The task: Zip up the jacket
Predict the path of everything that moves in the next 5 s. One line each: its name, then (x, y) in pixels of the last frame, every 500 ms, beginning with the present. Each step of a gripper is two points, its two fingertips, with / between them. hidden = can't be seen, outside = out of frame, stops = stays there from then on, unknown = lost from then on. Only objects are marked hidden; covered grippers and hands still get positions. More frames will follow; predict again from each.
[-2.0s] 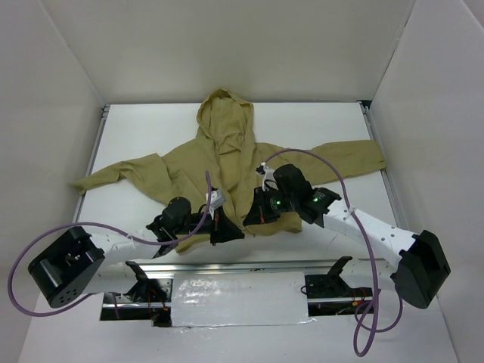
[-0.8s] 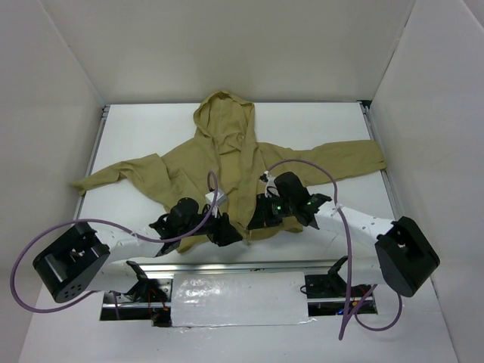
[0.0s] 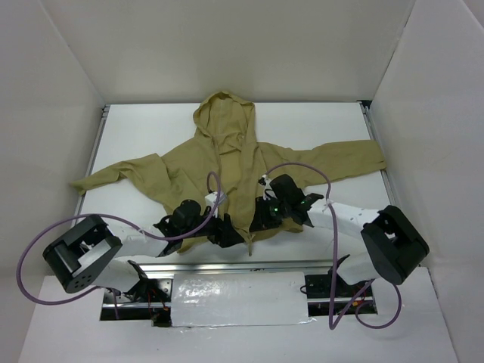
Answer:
robot's left gripper: (233, 231)/(244, 239) (235, 233)/(244, 239) (235, 232)/(246, 237) (232, 238)/(246, 237) (237, 243)/(247, 241) (240, 240)/(247, 239) (242, 242)/(246, 241) (244, 241)/(244, 241) (242, 236)/(242, 236) stops
robot's right gripper: (250, 230)/(253, 229) (247, 225)/(250, 225) (246, 221)/(254, 220) (253, 213)/(262, 213) (258, 207)/(266, 207) (258, 209)/(266, 209) (258, 210)/(266, 210) (256, 214)/(264, 214) (257, 248)/(265, 247) (251, 252)/(259, 252) (246, 248)/(251, 248)

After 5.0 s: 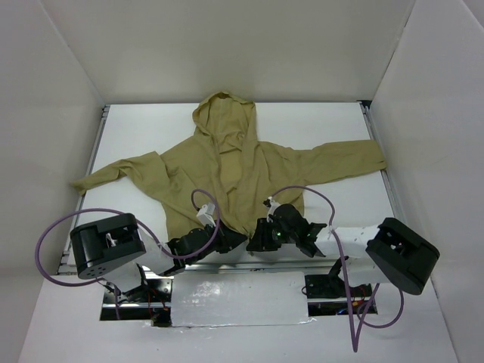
robot's left gripper: (246, 235)/(246, 235) (245, 236)/(245, 236) (246, 242)/(246, 242) (247, 245)/(247, 245) (246, 246)/(246, 246) (248, 248)/(248, 248) (250, 245)/(250, 245) (247, 247)/(247, 247) (234, 239)/(242, 240) (232, 232)/(242, 232) (235, 230)/(243, 231)
robot's right gripper: (247, 248)/(251, 248) (246, 246)/(246, 246) (243, 245)/(243, 245) (246, 242)/(246, 242) (242, 241)/(242, 241) (243, 235)/(243, 235) (239, 229)/(239, 229) (235, 220)/(235, 220) stops

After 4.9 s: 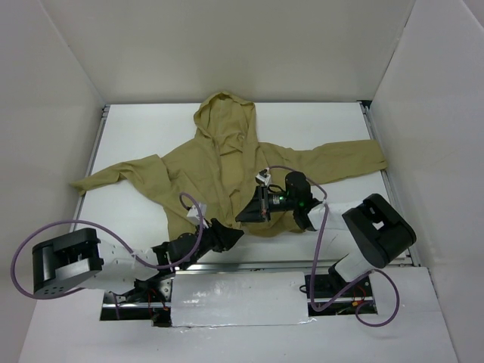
olive hooded jacket: (231, 172) (231, 172) (231, 172) (231, 172) (231, 172) (231, 175) (233, 172) (236, 164) stops
robot's left gripper: (235, 230)/(243, 230) (234, 226)/(242, 227) (234, 223)/(240, 223) (237, 223)/(237, 223) (238, 233)/(238, 233) (238, 247)/(238, 247) (233, 244)/(233, 244) (236, 232)/(236, 232) (223, 225)/(246, 224) (158, 181)/(181, 167) (102, 177)/(128, 159)
robot's right gripper: (236, 218)/(236, 218) (237, 220)/(237, 220) (236, 221)/(236, 221) (235, 222)/(235, 222) (231, 213)/(231, 213) (223, 169)/(223, 169) (229, 85)/(229, 85) (249, 62)/(249, 62) (261, 48)/(264, 56) (286, 72)/(300, 80) (327, 170)/(349, 171)

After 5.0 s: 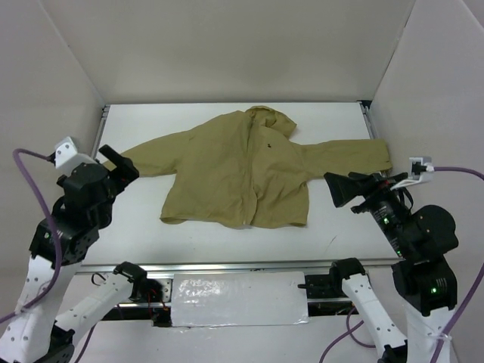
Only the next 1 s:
robot's left gripper: (102, 177)/(128, 159) (84, 206)/(112, 189) (84, 210)/(113, 194)
robot's right gripper: (327, 170)/(349, 171) (342, 188)/(368, 192) (341, 188)/(367, 193)

